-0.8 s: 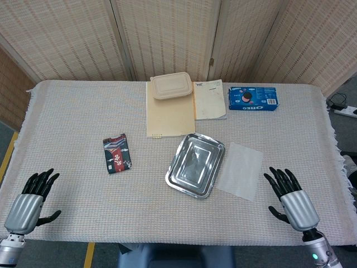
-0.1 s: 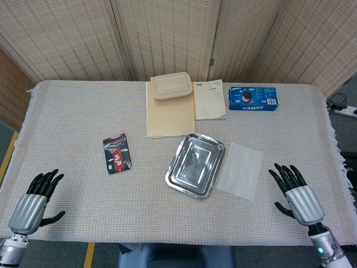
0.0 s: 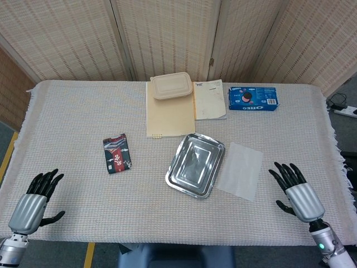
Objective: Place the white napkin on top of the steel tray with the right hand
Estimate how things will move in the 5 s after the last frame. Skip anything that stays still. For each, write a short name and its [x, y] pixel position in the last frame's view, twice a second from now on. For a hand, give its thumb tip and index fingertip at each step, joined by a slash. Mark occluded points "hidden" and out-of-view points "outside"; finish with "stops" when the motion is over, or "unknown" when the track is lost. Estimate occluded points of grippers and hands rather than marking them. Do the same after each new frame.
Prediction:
white napkin: [241, 171] [241, 171] [241, 171] [241, 171] [239, 170] [239, 173] [238, 171] [243, 163] [218, 161] [208, 167] [206, 174]
left robot hand: [64, 212]/[63, 175] [63, 211]/[62, 174] [62, 210]/[60, 173] [60, 206]/[59, 173] [58, 202]/[60, 173] [56, 200]/[60, 173] stops
right robot hand: [277, 201]/[269, 170] [277, 197]/[268, 171] [270, 192]/[261, 173] [260, 188]/[252, 173] [254, 185]/[247, 173] [252, 186]/[247, 179] [251, 184]/[249, 179] [258, 171]/[255, 164] [230, 160]/[227, 152] [220, 170]/[215, 164] [218, 181]/[213, 175]

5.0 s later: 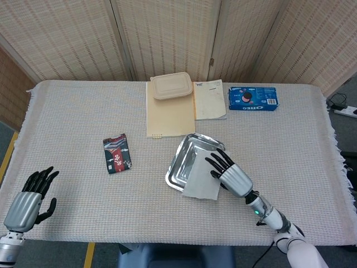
white napkin: [206, 174] [209, 169] [206, 168] [200, 167] [196, 166] stops
right robot hand: [218, 181]/[213, 175] [218, 176]/[213, 170] [216, 175]/[210, 169] [211, 174]/[200, 162] [205, 172]/[189, 158] [202, 170]/[188, 157] [200, 165]/[188, 152] [197, 166]/[186, 154] [199, 164]/[189, 152] [205, 171]/[190, 150] [218, 179]/[201, 149]

